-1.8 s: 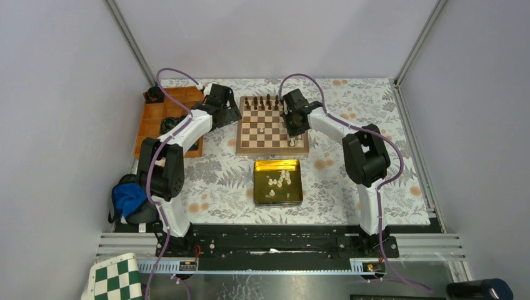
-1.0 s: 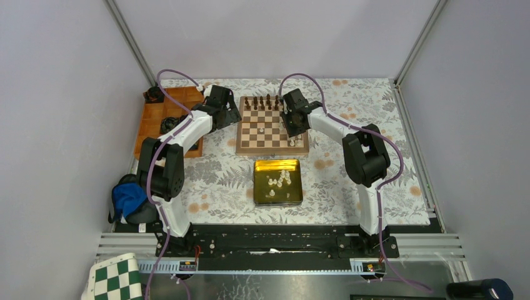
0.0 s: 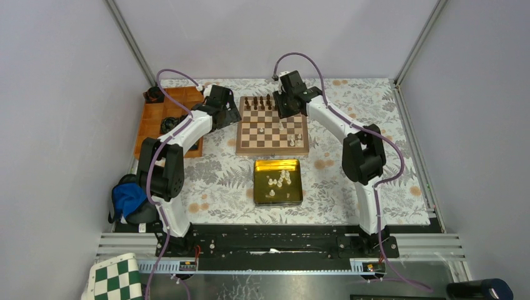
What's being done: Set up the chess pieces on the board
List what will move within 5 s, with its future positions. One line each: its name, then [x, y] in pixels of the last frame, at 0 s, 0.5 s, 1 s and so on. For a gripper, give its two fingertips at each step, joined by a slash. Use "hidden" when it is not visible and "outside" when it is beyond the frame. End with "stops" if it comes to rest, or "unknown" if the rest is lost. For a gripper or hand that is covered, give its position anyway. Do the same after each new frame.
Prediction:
white chess piece: [281, 125] [281, 125] [281, 125] [281, 125] [281, 128] [282, 134] [284, 139] [284, 141] stops
robot's right gripper: [278, 115]/[285, 113] [278, 124]/[284, 122] [279, 123]/[283, 122] [280, 123]/[281, 123] [280, 126]/[281, 125] [279, 132]/[281, 132] [282, 138]/[284, 137] [282, 139]/[284, 138] [282, 139]/[284, 139] [280, 141]/[286, 139] [278, 135]/[284, 133]

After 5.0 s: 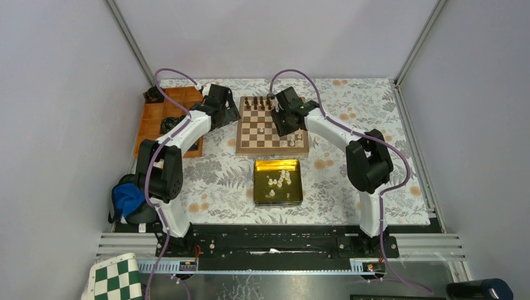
white chess pawn: hidden hidden [285, 125] [285, 125] [285, 125] [285, 126] [286, 129] [286, 131] [285, 135] stops
robot's right gripper: [278, 134]/[284, 131] [276, 126]/[282, 123] [278, 123]/[284, 120] [279, 123]/[283, 121] [280, 123]/[282, 122] [280, 123]/[282, 123] [283, 127]/[284, 126] [285, 130]/[286, 130] [283, 135]/[285, 135] stops

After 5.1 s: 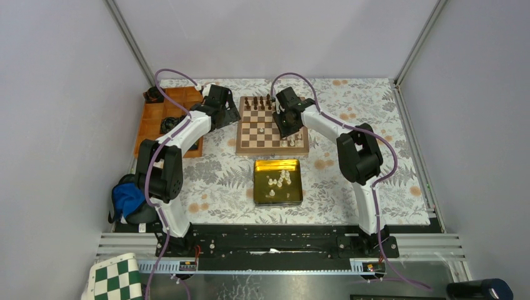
robot's left gripper: [214, 127]/[234, 118] [220, 123]/[240, 114] [222, 123]/[241, 115] [222, 124]/[241, 115] [221, 128]/[241, 120] [221, 131]/[241, 123] [221, 131]/[241, 123] [221, 131]/[241, 123] [223, 131]/[242, 123] stops
robot's right gripper: [281, 137]/[286, 135] [275, 122]/[282, 119] [264, 120]/[272, 116] [256, 127]/[264, 123] [258, 132]/[265, 128] [258, 129]/[263, 126] [259, 128]/[262, 127] [263, 128]/[265, 127] [271, 133]/[272, 132] stops

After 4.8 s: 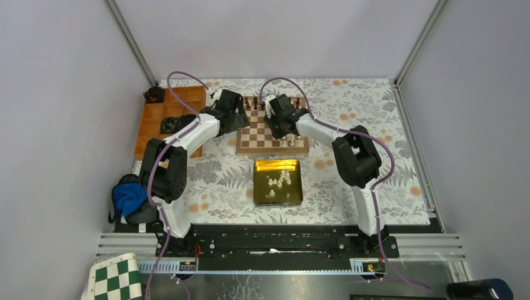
robot's left gripper: [225, 132]/[244, 124] [225, 132]/[245, 124] [224, 130]/[244, 122] [235, 122]/[256, 117] [262, 149]/[281, 154] [271, 161]/[285, 168] [276, 166]/[287, 173] [281, 167]/[289, 173] [284, 167]/[290, 171] stops
robot's right gripper: [273, 135]/[275, 135] [272, 136]/[276, 134] [270, 132]/[275, 129] [276, 110]/[286, 106] [318, 115]/[330, 116] stops

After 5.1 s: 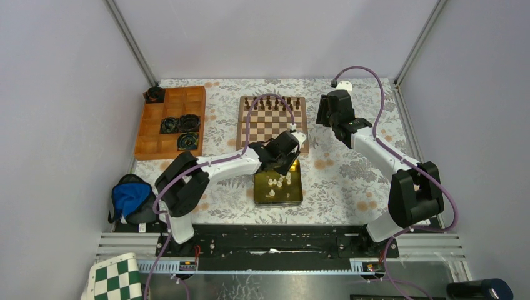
robot's left gripper: [284, 165]/[290, 169] [283, 165]/[288, 168] [281, 167]/[287, 170] [282, 167]/[287, 171] [283, 168]/[288, 172] [283, 169]/[288, 172] [283, 169]/[287, 173] [285, 170]/[287, 172] [284, 166]/[286, 167] [281, 142]/[284, 143] [267, 121]/[269, 121]

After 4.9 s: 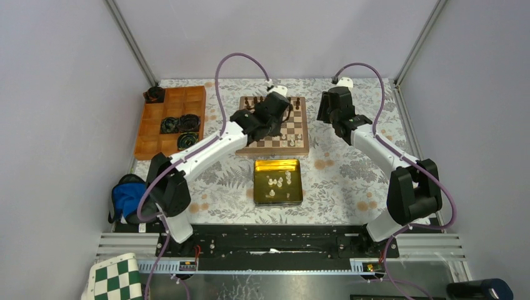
robot's left gripper: [272, 126]/[275, 126] [262, 116]/[264, 116] [262, 128]/[264, 128] [264, 133]/[267, 133] [266, 135]/[269, 136] [267, 137]/[269, 138] [268, 138]/[271, 139] [265, 138]/[271, 139] [265, 134]/[274, 135] [259, 124]/[271, 124] [234, 140]/[249, 137]
robot's right gripper: [321, 111]/[331, 112] [321, 111]/[331, 112] [321, 111]/[331, 112] [321, 111]/[332, 113] [322, 111]/[332, 113] [323, 112]/[333, 113] [323, 112]/[333, 113] [323, 112]/[333, 113] [322, 112]/[332, 113] [306, 124]/[315, 124] [289, 157]/[298, 155]

